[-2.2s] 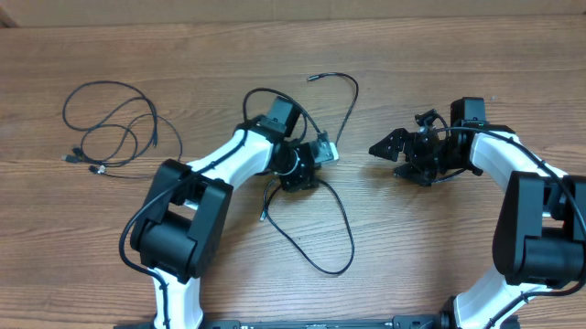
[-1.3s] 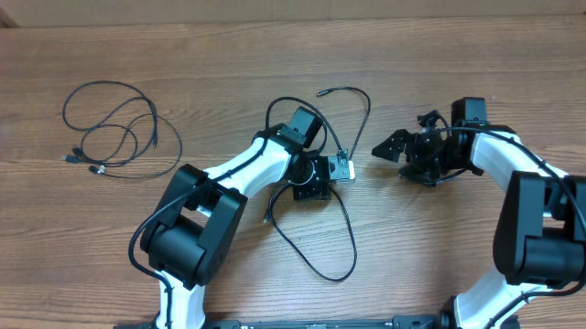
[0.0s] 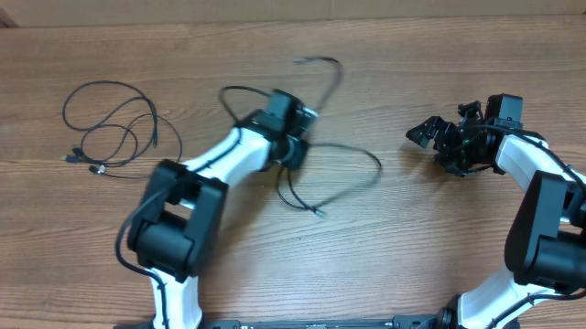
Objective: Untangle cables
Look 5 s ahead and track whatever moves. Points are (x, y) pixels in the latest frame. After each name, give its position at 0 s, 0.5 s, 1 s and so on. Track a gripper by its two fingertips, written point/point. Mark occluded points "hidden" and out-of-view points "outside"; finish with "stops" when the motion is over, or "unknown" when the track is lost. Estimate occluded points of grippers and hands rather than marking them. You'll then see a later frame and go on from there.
thick black USB cable: (325, 148) (301, 143) (301, 143) (301, 143) (312, 146) (312, 146) (317, 143) (312, 139) (320, 116) (286, 95) (252, 73)
robot's left gripper: (296, 153)/(296, 154) (266, 135)/(285, 138) (269, 133)/(288, 141) (281, 143)/(292, 149) (295, 144)/(305, 152) (300, 140)/(306, 145) (305, 143)/(305, 143) (302, 136)/(302, 136) (303, 102)/(303, 102) (299, 90)/(300, 90) (237, 71)/(237, 71)

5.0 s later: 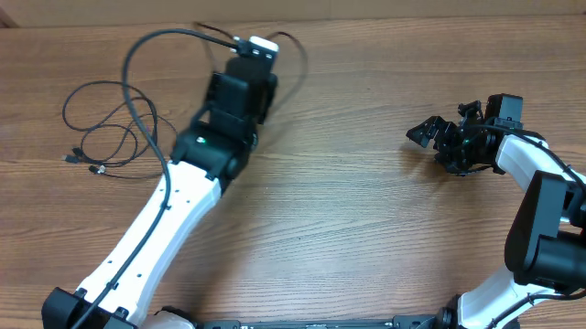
thick black USB cable: (252, 73) (151, 97) (102, 129) (96, 153) (97, 163) stops
robot's left gripper: (237, 71)/(237, 71) (136, 86)/(136, 86) (86, 121)/(86, 121) (62, 127)/(80, 124) (82, 120)/(129, 114) stops

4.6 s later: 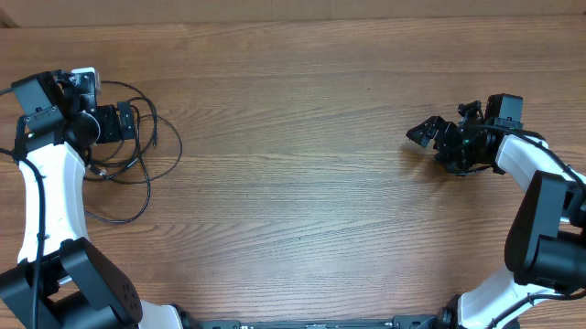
robot's left gripper: (87, 120)/(132, 114) (87, 120)/(132, 114) (87, 120)/(132, 114) (85, 119)/(131, 114) (59, 86)/(122, 86) (96, 79)/(169, 97) (127, 120)/(188, 134) (158, 186)/(208, 198) (158, 213)/(210, 225) (156, 217)/(209, 230) (150, 225)/(206, 238)

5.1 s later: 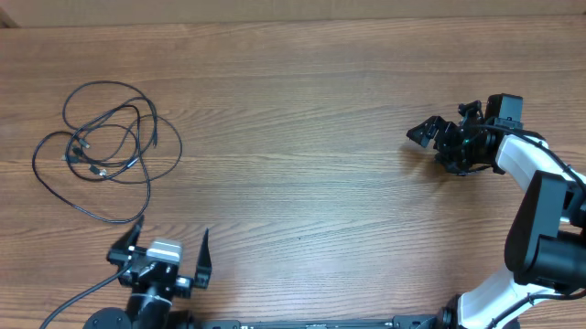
robot's left gripper: (145, 218)/(204, 230) (128, 178)/(194, 185) (150, 179)/(206, 188) (163, 188)/(213, 197) (160, 188)/(210, 196) (132, 200)/(181, 189) (134, 203)/(177, 187) (144, 200)/(187, 188) (146, 197)/(194, 190) stops

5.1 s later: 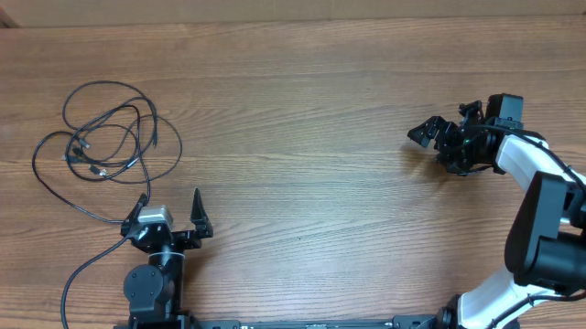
robot's right gripper: (411, 136)/(436, 155) (429, 107)/(459, 123) (380, 110)/(415, 109) (381, 133)/(420, 114) (376, 134)/(414, 119) (383, 202)/(419, 180) (383, 234)/(417, 208) (387, 224)/(424, 190) (373, 220)/(405, 193) (377, 217)/(412, 185) (373, 219)/(407, 191)

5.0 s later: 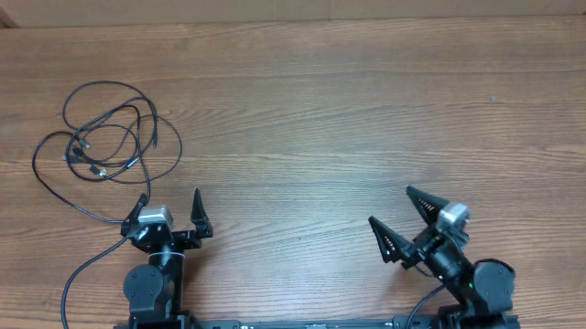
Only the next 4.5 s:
robot's right gripper: (373, 219)/(407, 191) (373, 219)/(406, 192) (380, 209)/(418, 187) (423, 183)/(470, 184) (410, 190)/(459, 181) stops

